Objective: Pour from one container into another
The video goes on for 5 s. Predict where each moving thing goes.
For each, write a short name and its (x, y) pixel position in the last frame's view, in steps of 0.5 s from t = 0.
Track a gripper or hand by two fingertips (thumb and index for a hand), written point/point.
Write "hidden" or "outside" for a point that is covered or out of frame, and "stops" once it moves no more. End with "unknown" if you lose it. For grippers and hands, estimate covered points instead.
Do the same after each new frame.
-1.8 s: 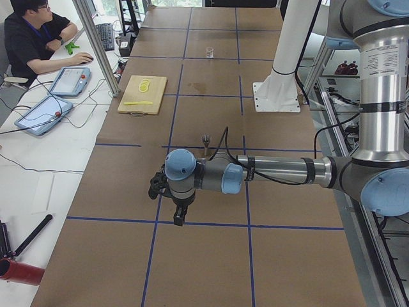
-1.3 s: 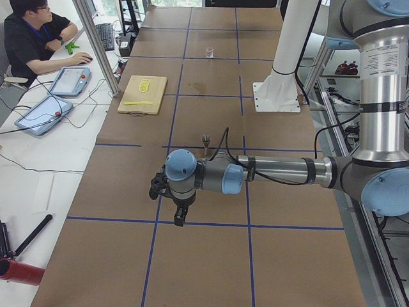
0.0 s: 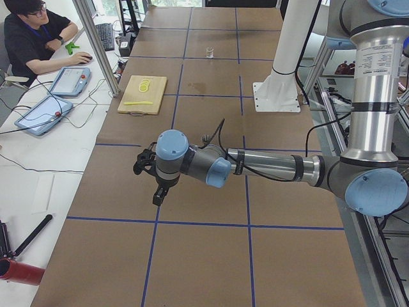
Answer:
robot's left gripper: (160, 202)/(170, 182) (157, 185)/(170, 168) (171, 160)/(181, 144) (182, 143)/(189, 127) (190, 136)/(197, 121) (199, 140)/(203, 126) (203, 147)/(206, 133) (205, 152)/(208, 138) (204, 154)/(208, 140) (203, 151)/(205, 144) (204, 150)/(205, 143)

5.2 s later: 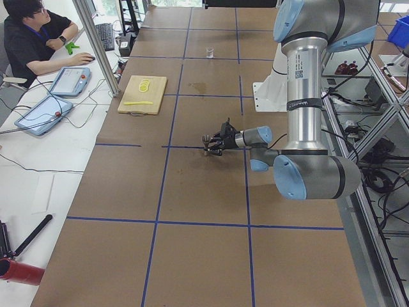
steel jigger: (206, 145) (206, 145) (206, 145) (205, 144) (204, 142) (206, 134) (209, 125) (206, 112) (198, 96) (193, 83) (192, 78)
human hand on the right: (87, 55)/(94, 58) (65, 49)/(72, 51) (43, 55)/(49, 58) (39, 64)/(44, 66) stops
human hand on the left: (48, 45)/(53, 50) (47, 44)/(50, 50) (46, 47)/(50, 52) (46, 51)/(50, 56) stops
robot's left gripper: (204, 149)/(206, 142) (204, 149)/(206, 143) (204, 149)/(206, 143) (203, 147)/(204, 144) (203, 145)/(203, 142) (203, 139)/(204, 136) (207, 128)/(210, 126) (204, 111)/(207, 110) (195, 98)/(199, 97) (191, 86)/(194, 86) (191, 83)/(194, 83)
robot's right gripper: (205, 10)/(203, 4) (205, 10)/(203, 4) (205, 9)/(203, 4) (205, 9)/(203, 4) (205, 9)/(203, 4) (205, 9)/(203, 4) (205, 9)/(203, 4) (205, 9)/(202, 4) (203, 10)/(201, 5) (200, 15)/(198, 10) (204, 32)/(204, 25)

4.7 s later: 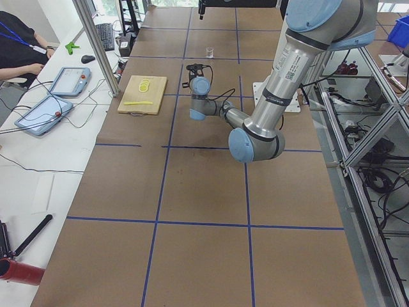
robot's right gripper: (200, 20)/(199, 15) (207, 38)/(207, 31) (213, 45)/(212, 38) (212, 49)/(212, 41) (211, 52)/(211, 45) (211, 55)/(211, 47) (210, 58)/(210, 51) (208, 56)/(208, 49) (206, 55)/(206, 50) (205, 54)/(205, 49) (202, 51)/(202, 46)

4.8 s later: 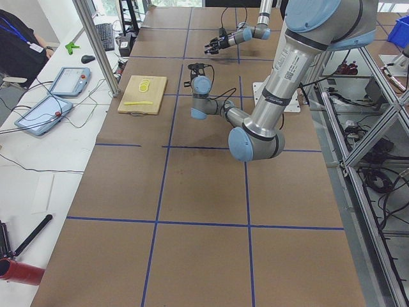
small clear glass cup: (208, 49) (204, 48) (199, 47) (197, 47) (194, 48) (195, 51) (198, 54) (200, 56) stops
robot's right gripper: (203, 52)/(203, 48) (200, 49)/(200, 44) (195, 50)/(193, 45) (192, 51)/(189, 46) (190, 52)/(187, 46) (191, 57)/(188, 51) (195, 61)/(193, 54) stops

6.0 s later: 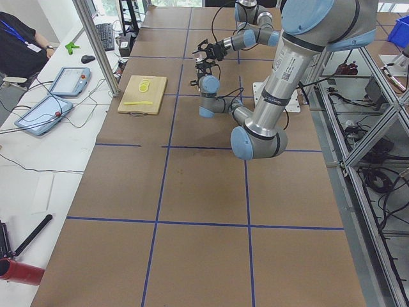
small clear glass cup: (199, 56) (199, 56) (199, 56) (199, 56) (199, 55) (198, 54) (198, 52) (193, 49) (191, 48) stops
robot's left gripper: (198, 82)/(201, 82) (198, 82)/(201, 82) (198, 82)/(201, 82) (198, 82)/(201, 82) (198, 82)/(201, 82) (198, 82)/(201, 82) (198, 82)/(201, 82) (197, 82)/(200, 82) (196, 82)/(199, 82) (193, 81)/(196, 80) (190, 79)/(193, 78)
robot's right gripper: (194, 62)/(191, 54) (194, 62)/(191, 54) (194, 61)/(191, 54) (193, 61)/(190, 53) (194, 60)/(190, 52) (194, 59)/(191, 51) (193, 58)/(190, 49) (189, 55)/(186, 47) (185, 52)/(182, 45) stops

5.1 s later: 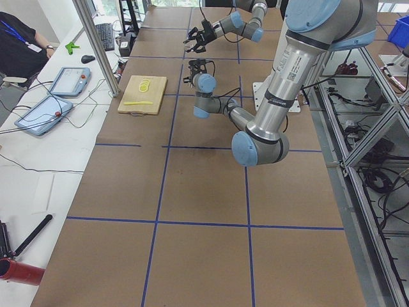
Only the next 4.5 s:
steel jigger: (192, 75) (193, 88) (194, 101) (189, 113) (188, 122) (194, 126) (199, 131) (203, 136) (206, 140) (208, 143)
robot's left gripper: (190, 79)/(193, 79) (191, 87)/(195, 87) (192, 106)/(195, 105) (185, 116)/(188, 114) (184, 125)/(187, 122) (191, 129)/(193, 126) (196, 134)/(199, 131) (198, 140)/(200, 137) (204, 145)/(205, 142) (207, 146)/(208, 143)

